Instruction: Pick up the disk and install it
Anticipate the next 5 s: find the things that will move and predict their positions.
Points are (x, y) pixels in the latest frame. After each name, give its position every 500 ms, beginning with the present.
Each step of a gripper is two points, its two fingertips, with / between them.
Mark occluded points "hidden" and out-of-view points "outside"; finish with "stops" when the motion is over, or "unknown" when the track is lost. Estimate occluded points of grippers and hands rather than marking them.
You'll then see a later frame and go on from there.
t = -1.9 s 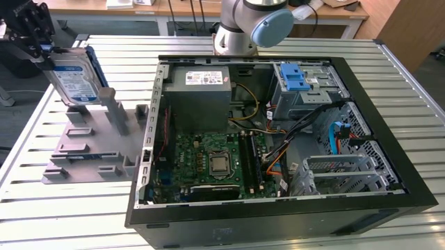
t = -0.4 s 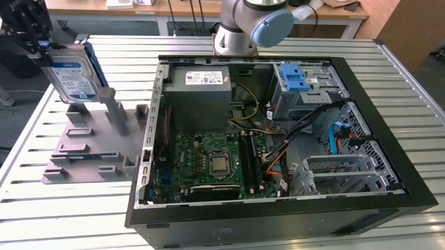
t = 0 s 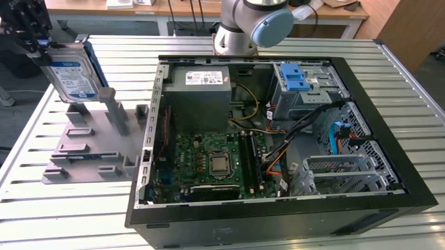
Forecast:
hard disk in blue caddy: (74, 74) (74, 73) (73, 72) (72, 70) (72, 69) (71, 67) (70, 65) (69, 64) (68, 63) (67, 61) (66, 59)
gripper: (52, 56)/(46, 64) (51, 55)/(46, 63) (51, 54)/(45, 62) (50, 53)/(45, 61) (49, 52)/(43, 60) (48, 50)/(42, 58) (47, 48)/(41, 56) (46, 47)/(40, 55) (45, 45)/(39, 53) (45, 44)/(38, 52) (44, 42)/(37, 50)

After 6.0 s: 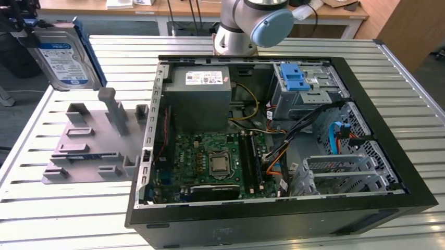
hard disk in blue caddy: (65, 56) (64, 53) (63, 51) (62, 49) (60, 47) (59, 44) (59, 42) (57, 40) (56, 37) (55, 35) (54, 33)
gripper: (41, 38)/(35, 46) (40, 36)/(33, 44) (38, 33)/(31, 41) (37, 31)/(30, 38) (35, 28)/(28, 36) (34, 26)/(27, 33) (32, 23)/(25, 31) (31, 21)/(23, 28) (29, 18)/(22, 26) (28, 16)/(20, 23) (26, 13)/(18, 21)

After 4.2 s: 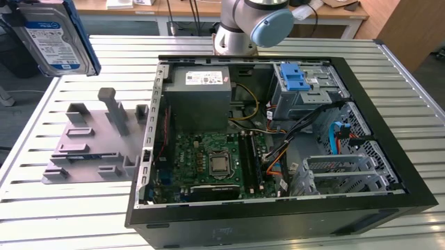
hard disk in blue caddy: (56, 36) (55, 34) (53, 32) (52, 29) (51, 27) (49, 24) (48, 22) (47, 19) (46, 17) (45, 14) (44, 11)
gripper: (29, 17)/(21, 25) (27, 15)/(20, 22) (26, 12)/(18, 19) (24, 9)/(16, 16) (22, 6)/(14, 13) (21, 3)/(12, 10) (19, 0)/(10, 7) outside/(8, 4) outside/(6, 1) outside outside

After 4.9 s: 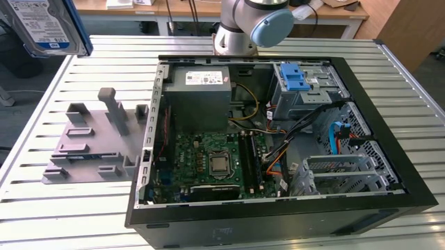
hard disk in blue caddy: (44, 12) (43, 10) (42, 9) (42, 7) (42, 7) (43, 8) (45, 9) (49, 10) (52, 11) (56, 12) (59, 12)

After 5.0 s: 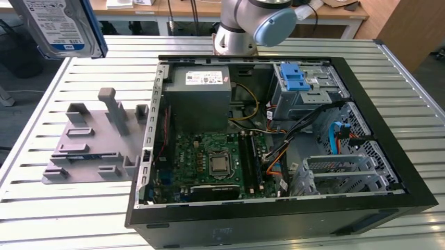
hard disk in blue caddy: (59, 12) (63, 14) (66, 15) (70, 16) (73, 17) (76, 19) (79, 20) (83, 22) (86, 24) (90, 26) (94, 28)
gripper: outside outside outside outside outside outside/(37, 0) outside/(40, 2) outside/(44, 3) outside/(47, 5) outside/(51, 7) outside/(55, 8)

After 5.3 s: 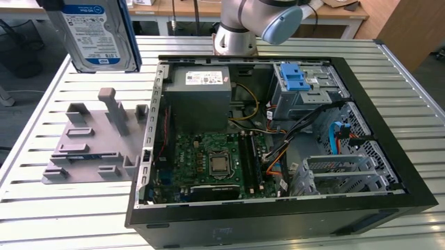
hard disk in blue caddy: (96, 29) (96, 29) (97, 29) (100, 30) (104, 31) (109, 33) (114, 34) (119, 36) (124, 36) (129, 37) (134, 38)
gripper: (65, 1)/(57, 9) (65, 1)/(58, 9) (66, 1)/(59, 9) (69, 2)/(62, 10) (73, 3)/(66, 11) (78, 4)/(72, 12) (84, 5)/(77, 14) (89, 6)/(83, 15) (95, 7)/(89, 16) (101, 8)/(95, 17) (107, 9)/(102, 18)

